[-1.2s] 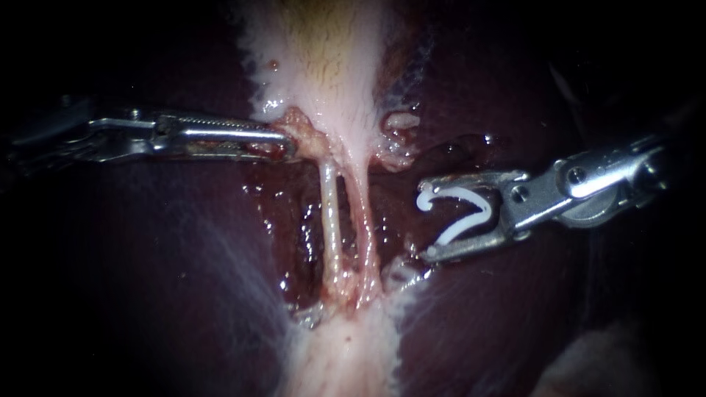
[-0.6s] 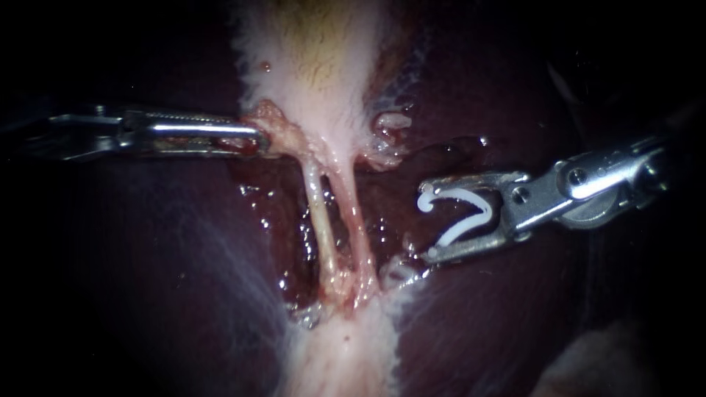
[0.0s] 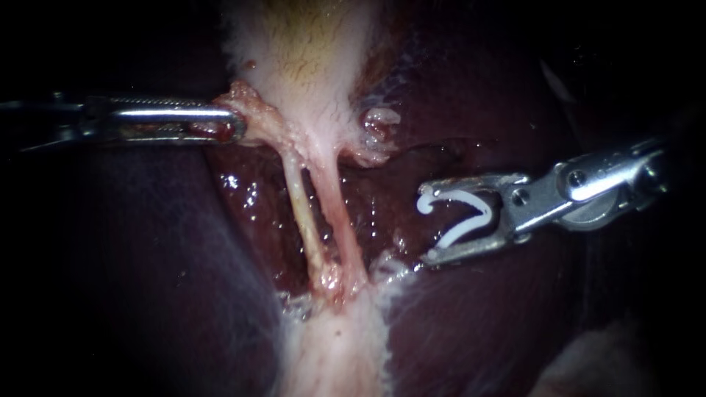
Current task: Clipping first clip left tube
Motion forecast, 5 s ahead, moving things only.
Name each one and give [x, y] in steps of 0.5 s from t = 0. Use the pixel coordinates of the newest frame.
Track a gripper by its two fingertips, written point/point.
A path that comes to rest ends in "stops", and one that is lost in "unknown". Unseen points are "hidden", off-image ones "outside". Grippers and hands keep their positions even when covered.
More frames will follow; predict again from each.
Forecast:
white surgical clip: [457, 217] [420, 234] [379, 243] [356, 242] [342, 237] [324, 238] [307, 255] [304, 282] [298, 295] stops
right gripper: [420, 190]/[424, 261] [385, 207]/[382, 279] [346, 220]/[341, 286] [327, 220]/[320, 280] [316, 214]/[308, 272] [299, 217]/[291, 273] [279, 237]/[274, 293] [270, 265]/[270, 322] [262, 280]/[265, 337] [259, 283]/[262, 336] [258, 287]/[259, 325]

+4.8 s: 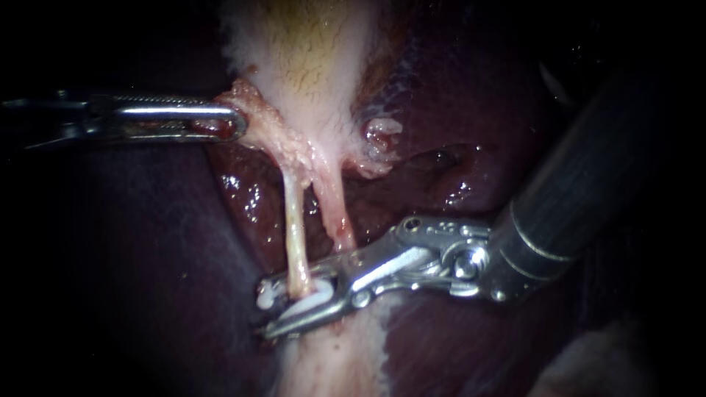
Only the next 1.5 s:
right gripper: [258, 285]/[259, 333] [257, 290]/[258, 316] [257, 295]/[259, 308] [264, 296]/[266, 309]

